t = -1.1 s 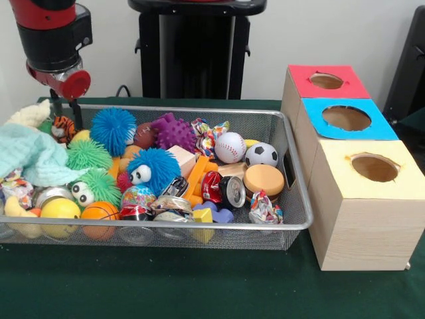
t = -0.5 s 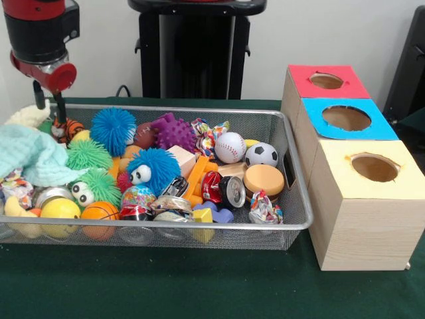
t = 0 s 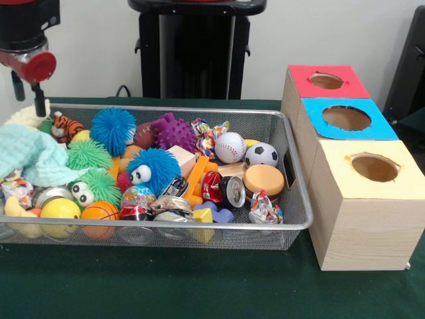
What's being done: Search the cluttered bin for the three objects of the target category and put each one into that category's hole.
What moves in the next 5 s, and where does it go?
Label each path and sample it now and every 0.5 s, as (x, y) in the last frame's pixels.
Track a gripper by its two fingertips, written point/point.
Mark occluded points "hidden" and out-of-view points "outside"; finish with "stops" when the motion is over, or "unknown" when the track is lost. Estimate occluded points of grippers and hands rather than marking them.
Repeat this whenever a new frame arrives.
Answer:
mint green cloth: (35, 154) (35, 154) (35, 156) (37, 160) (40, 165) (43, 167) (46, 168) (60, 170) (82, 173) (94, 175) (104, 174)
cream cloth: (28, 120) (28, 120) (27, 122) (27, 130) (28, 143) (29, 149) (30, 151) (35, 156) (44, 162) (51, 164) (56, 164)
green spiky ball with eyes: (96, 190) (96, 190) (96, 190) (96, 190) (100, 189) (105, 187) (109, 186) (125, 183) (149, 178) (159, 176) (167, 174)
green spiky ball: (88, 158) (88, 158) (88, 158) (88, 158) (90, 157) (93, 155) (95, 154) (105, 152) (119, 150) (124, 151) (127, 151)
blue spiky ball with eyes: (153, 171) (153, 171) (153, 171) (153, 171) (153, 171) (154, 171) (155, 170) (166, 169) (184, 167) (191, 165) (195, 163)
blue spiky ball with eyes: (114, 131) (114, 131) (114, 131) (114, 131) (114, 130) (114, 129) (115, 128) (119, 127) (126, 126) (128, 126) (130, 126)
yellow smiley ball: (60, 217) (60, 217) (60, 217) (60, 217) (63, 216) (66, 215) (69, 215) (79, 216) (95, 217) (104, 218) (109, 220)
small orange basketball: (100, 221) (100, 221) (100, 221) (100, 221) (103, 220) (106, 219) (108, 220) (120, 220) (137, 221) (145, 222) (149, 222)
crushed silver and gold can: (54, 201) (54, 201) (54, 201) (56, 201) (62, 200) (68, 198) (73, 198) (93, 197) (122, 196) (137, 195) (147, 194)
crushed silver can: (173, 215) (173, 215) (173, 215) (173, 215) (175, 215) (179, 213) (182, 213) (192, 212) (207, 211) (215, 209) (220, 206)
globe ball: (138, 201) (138, 201) (138, 201) (138, 201) (139, 201) (141, 201) (143, 201) (156, 201) (176, 201) (185, 200) (191, 199)
crushed red and black can: (137, 225) (137, 225) (137, 225) (137, 225) (139, 225) (143, 225) (146, 225) (157, 224) (173, 223) (180, 222) (184, 221)
crushed red soda can: (223, 190) (223, 190) (223, 190) (223, 190) (223, 190) (223, 190) (224, 190) (230, 189) (240, 188) (242, 187) (246, 186)
purple knobby ball: (174, 134) (174, 134) (174, 134) (174, 134) (174, 134) (174, 134) (175, 134) (180, 133) (189, 131) (192, 130) (193, 129)
small brown football: (145, 136) (145, 136) (145, 136) (145, 136) (145, 136) (145, 136) (147, 135) (152, 134) (160, 131) (163, 131) (164, 131)
crumpled colorful wrapper: (17, 188) (17, 188) (17, 189) (19, 192) (23, 194) (29, 195) (33, 196) (40, 198) (50, 200) (57, 202) (61, 203)
crumpled colorful wrapper: (265, 210) (265, 210) (265, 210) (265, 210) (265, 210) (265, 210) (266, 210) (269, 212) (276, 214) (277, 215) (280, 215)
yellow block: (203, 225) (203, 225) (203, 225) (203, 225) (205, 225) (208, 226) (210, 228) (218, 229) (229, 230) stops
wooden cube: (180, 161) (180, 161) (180, 161) (180, 161) (180, 161) (180, 161) (181, 161) (190, 160) (204, 159) (208, 158) (211, 157)
gripper: (32, 111)/(16, 100) (19, 136)/(3, 124) (25, 157)/(9, 145) (30, 176)/(14, 164) (29, 189)/(15, 178) (40, 195)/(25, 184) (47, 195)/(36, 184) (66, 193)/(55, 182) (93, 197)/(80, 187) (104, 202)/(91, 192) (116, 198)/(105, 187)

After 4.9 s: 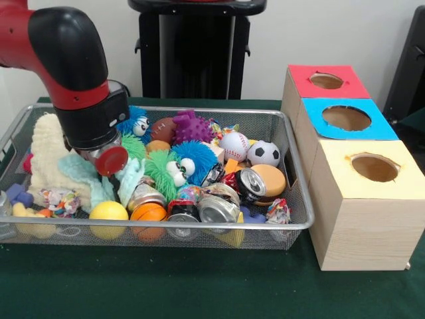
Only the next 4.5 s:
mint green cloth: (102, 175) (110, 170) (137, 158) (141, 154) (141, 151) (145, 150) (153, 141) (166, 130) stops
cream cloth: (56, 164) (57, 163) (79, 176) (78, 176) (78, 176) (79, 175) (83, 175) (92, 174) (91, 176) (89, 177)
green spiky ball with eyes: (165, 174) (173, 172) (179, 172) (177, 173) (175, 174) (177, 173) (176, 170) (166, 165) (160, 165) (159, 165)
green spiky ball: (126, 152) (132, 147) (129, 140) (130, 139) (130, 138) (131, 136) (132, 134) (133, 135) stops
blue spiky ball with eyes: (194, 163) (197, 161) (202, 161) (202, 161) (202, 161) (203, 161) (203, 163) (201, 168) stops
crushed silver and gold can: (146, 195) (152, 190) (147, 185) (137, 191) (137, 191) (137, 191) (138, 192) (137, 193) stops
globe ball: (190, 199) (197, 199) (201, 197) (201, 197) (201, 197) (201, 197) (196, 199) (184, 201) (178, 201) (178, 201)
crushed red and black can: (183, 221) (187, 220) (193, 224) (193, 224) (193, 224) (193, 224) (191, 224) (186, 225) stops
crushed red soda can: (244, 186) (250, 185) stops
crumpled colorful wrapper: (60, 203) (63, 202) (72, 215) (72, 215) (72, 215) (72, 215) (78, 211) (90, 206) (94, 204) (93, 204)
gripper: (115, 200)/(103, 190) (125, 188)/(113, 176) (154, 173)/(143, 162) (157, 172)/(147, 160) (155, 171)/(147, 158) (157, 172)/(147, 160) (167, 151)/(156, 139) (189, 131)/(177, 119) (208, 111)/(195, 100) (216, 109)/(203, 98)

